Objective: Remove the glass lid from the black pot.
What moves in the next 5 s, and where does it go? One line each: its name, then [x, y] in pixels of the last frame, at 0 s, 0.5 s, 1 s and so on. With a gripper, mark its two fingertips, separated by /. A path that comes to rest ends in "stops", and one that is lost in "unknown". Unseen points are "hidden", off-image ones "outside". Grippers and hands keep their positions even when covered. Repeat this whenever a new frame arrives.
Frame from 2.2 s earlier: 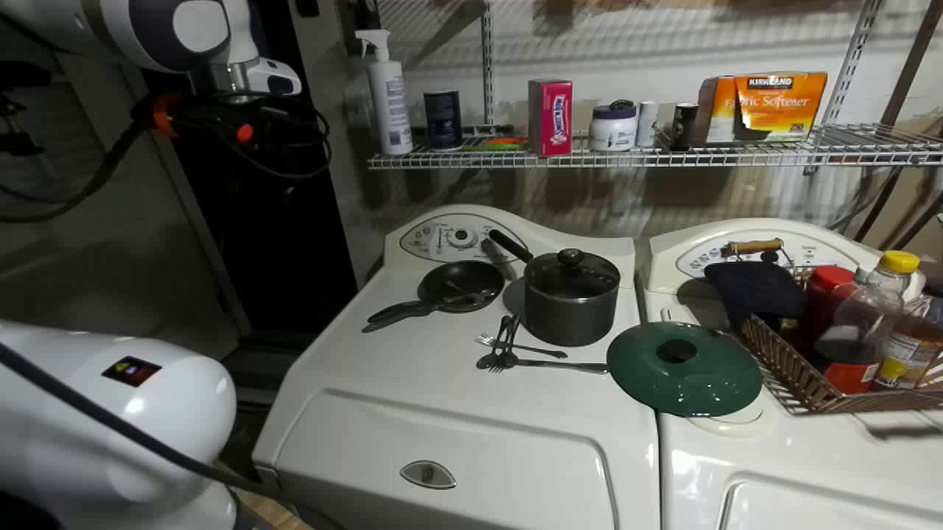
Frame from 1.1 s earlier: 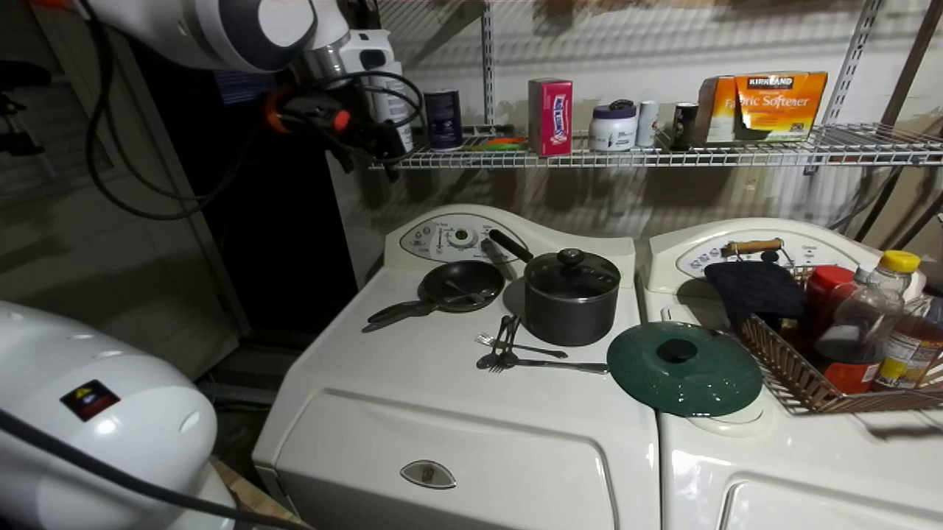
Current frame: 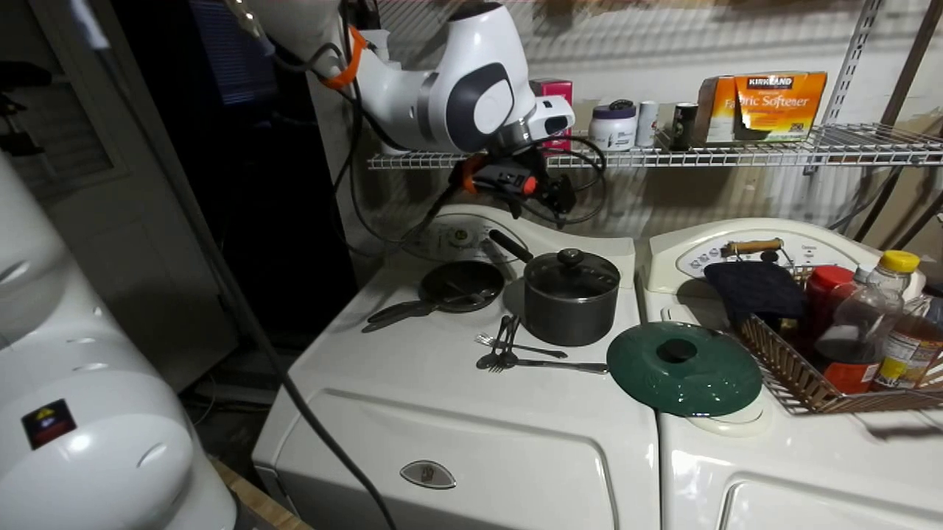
glass lid with black knob: [572, 272] [572, 272] [572, 272] [572, 272] [572, 272] [572, 272] [572, 272] [572, 272] [572, 272] [575, 266] [606, 253]
gripper: [560, 224]/[520, 216] [587, 247]/[547, 238] [587, 246]/[547, 237] [585, 252]/[545, 243] [586, 257]/[548, 248] [586, 257]/[558, 251] [587, 258]/[562, 252] [590, 261]/[561, 254] [585, 262]/[562, 256] [587, 255]/[564, 249] [613, 236]/[589, 229]

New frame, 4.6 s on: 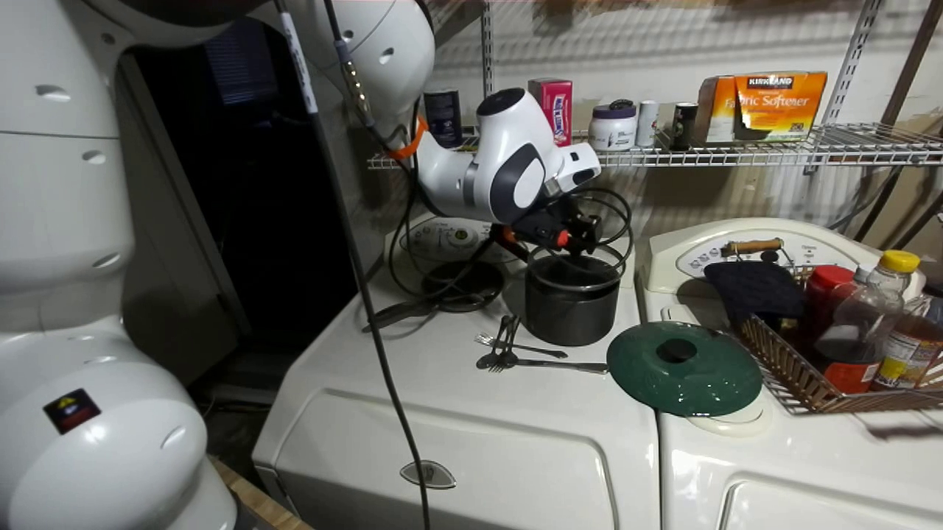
glass lid with black knob: [576, 265] [613, 250] [652, 271] [689, 300] [684, 318] [680, 337] [677, 351] stops
gripper: [590, 250]/[566, 244] [624, 234]/[599, 227] [674, 244]/[648, 235] [695, 285]/[669, 274] [708, 313]/[683, 302] [699, 333]/[676, 322] [696, 336]/[675, 323] [699, 338]/[676, 322] [707, 323]/[673, 303] [689, 251]/[653, 235] [620, 220]/[583, 207]

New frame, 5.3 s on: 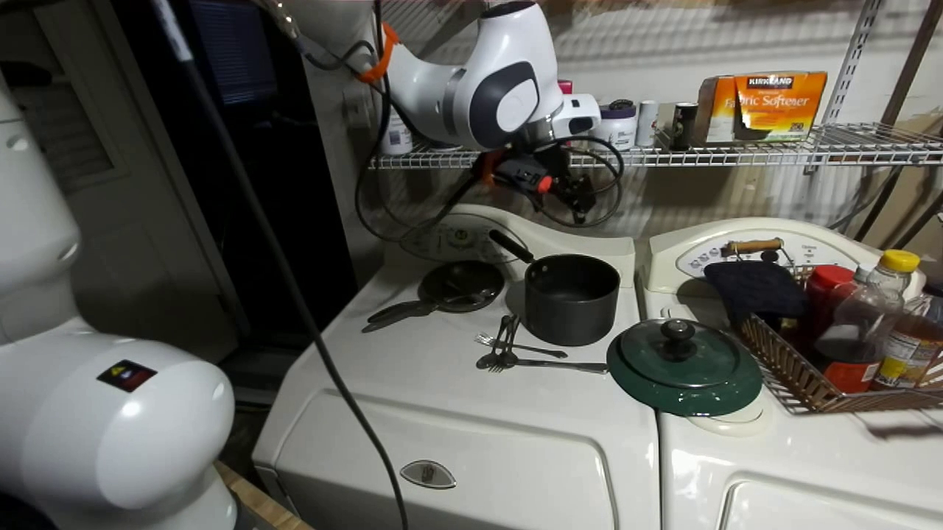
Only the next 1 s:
gripper: [581, 223]/[543, 210] [513, 237]/[471, 221] [507, 237]/[463, 221]

